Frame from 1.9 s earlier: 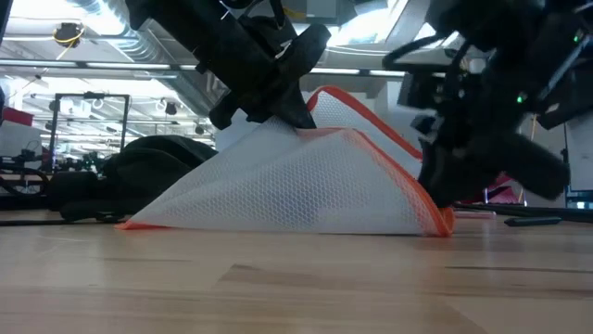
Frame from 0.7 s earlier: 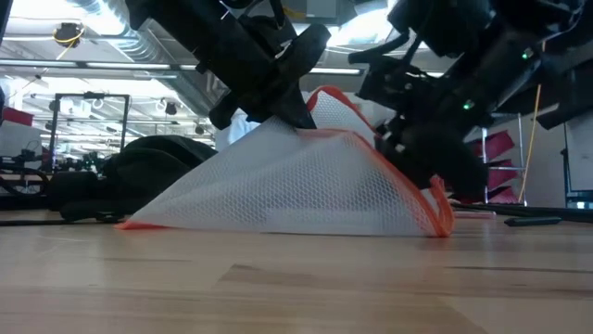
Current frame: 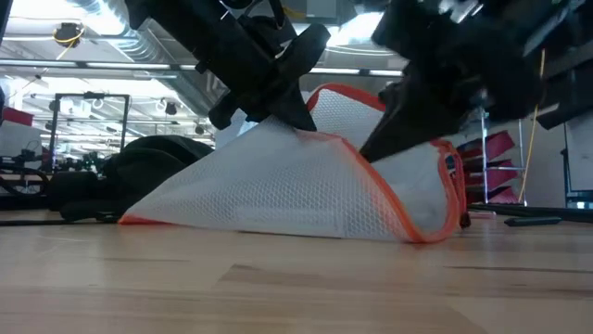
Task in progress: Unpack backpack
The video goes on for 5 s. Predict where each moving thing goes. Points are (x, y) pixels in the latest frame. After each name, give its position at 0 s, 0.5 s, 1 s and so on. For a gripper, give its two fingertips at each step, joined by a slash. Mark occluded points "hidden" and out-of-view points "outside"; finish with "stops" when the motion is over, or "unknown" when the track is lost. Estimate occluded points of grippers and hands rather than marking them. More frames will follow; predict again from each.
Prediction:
black marker: (533, 222) (533, 222) (533, 222) (533, 222) (533, 222) (533, 222) (533, 222) (528, 221) (529, 218) (507, 218) (479, 220)
robot's right gripper: (360, 161)/(359, 161) (457, 140)/(453, 140) (518, 174)/(488, 164) (516, 179)/(490, 175) (541, 199)/(514, 195) (552, 215)/(523, 209) (542, 215)/(525, 213) (539, 228)/(527, 226) (534, 225)/(533, 225) (521, 179)/(521, 179) (452, 123)/(451, 123)

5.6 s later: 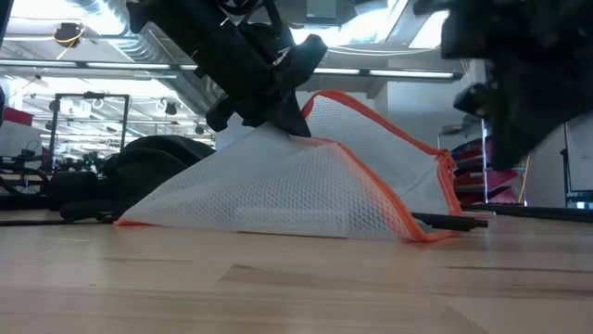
black marker: (445, 222) (419, 219) hidden hidden hidden hidden hidden hidden hidden hidden hidden
slim black pen: (473, 208) hidden (473, 208) (473, 208) (473, 208) (473, 208) (473, 208) (473, 208) (473, 208) (474, 207) (478, 196)
robot's right gripper: (498, 170)/(498, 170) (473, 243)/(473, 243) (371, 202)/(371, 202) (374, 175)/(374, 175) (451, 125)/(451, 125) (476, 157)/(476, 157) (481, 185)/(482, 184) (471, 207)/(478, 199) (480, 217)/(483, 212) (482, 217)/(484, 215) (479, 197)/(479, 197)

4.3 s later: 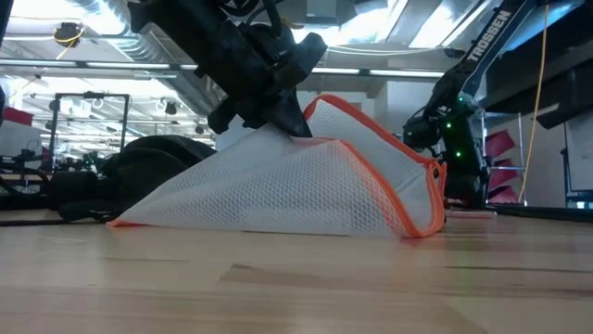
white mesh pouch with orange trim: (311, 180) (311, 180) (311, 180) (311, 180) (311, 180) (311, 180) (311, 180) (311, 180) (312, 179) (314, 173) (316, 164)
slim black pen: (473, 208) (476, 207) (482, 179) (430, 94) hidden hidden hidden hidden hidden hidden hidden
coiled white cable: (443, 205) (443, 205) (467, 209) stops
robot's left gripper: (308, 141)/(308, 141) (308, 141)/(308, 141) (308, 141)/(308, 141) (308, 141)/(308, 141) (309, 141)/(309, 141) (309, 141)/(309, 141) (309, 141)/(309, 141) (309, 141)/(309, 141) (315, 138)/(315, 138) (325, 128)/(325, 128) (328, 108)/(328, 108)
robot's right gripper: (482, 217)/(484, 214) (481, 211)/(482, 211) (468, 179)/(468, 178) (393, 92)/(393, 93) (394, 86)/(393, 87) (348, 128)/(347, 129) (348, 149)/(348, 151) (348, 148)/(346, 147) (340, 138)/(340, 138) (341, 139)/(340, 139) (342, 144)/(342, 144)

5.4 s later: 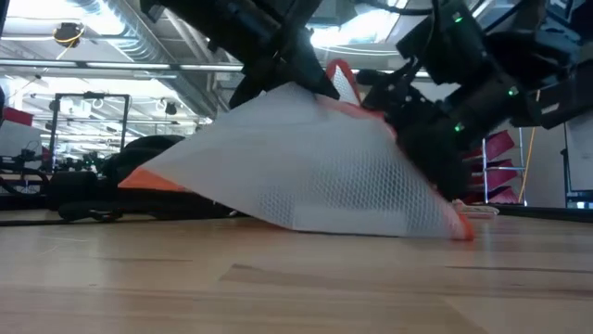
white mesh pouch with orange trim: (313, 161) (311, 163) (312, 172) (313, 179) stops
robot's left gripper: (336, 98)/(336, 98) (331, 105)/(331, 105) (321, 127)/(321, 127) (320, 136)/(320, 136) (319, 136)/(319, 136) (315, 141)/(315, 141) stops
robot's right gripper: (340, 209)/(340, 208) (326, 179)/(326, 178) (371, 100)/(371, 101) (422, 135)/(422, 135) (432, 155)/(433, 155) (427, 179)/(441, 178) (439, 210)/(463, 207) (437, 210)/(463, 210) (434, 207)/(461, 210) (435, 207)/(461, 209) (434, 200)/(459, 200)

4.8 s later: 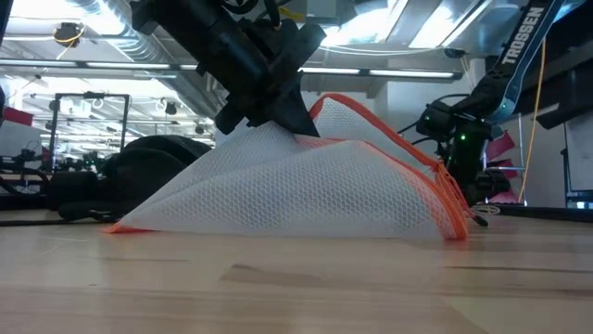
robot's right gripper: (436, 206)/(462, 209) (425, 184)/(452, 183) (418, 174)/(446, 177) (419, 164)/(447, 174) (435, 164)/(461, 173) outside outside outside outside outside outside

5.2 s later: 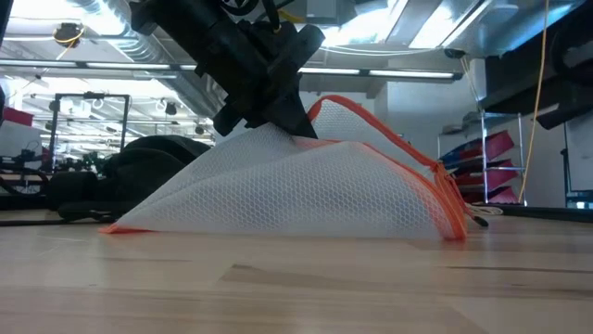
pink plastic item: hidden hidden (530, 172) (448, 153) (400, 183) (395, 195) (397, 199) (403, 200) (385, 199) (354, 197) (334, 196)
robot's left gripper: (313, 143)/(313, 143) (313, 143)/(313, 143) (313, 143)/(313, 143) (313, 143)/(313, 143) (313, 143)/(313, 143) (313, 143)/(313, 143) (313, 143)/(313, 143) (313, 144)/(313, 144) (313, 144)/(313, 144) (313, 143)/(313, 143) (316, 138)/(329, 132)
robot's right gripper: outside outside outside/(567, 196) (462, 132)/(444, 146) (412, 191)/(394, 189) (391, 184)/(377, 183) (397, 155)/(373, 159) (487, 161)/(457, 157) (473, 212)/(455, 209) (416, 185)/(405, 183) (413, 183)/(402, 181)

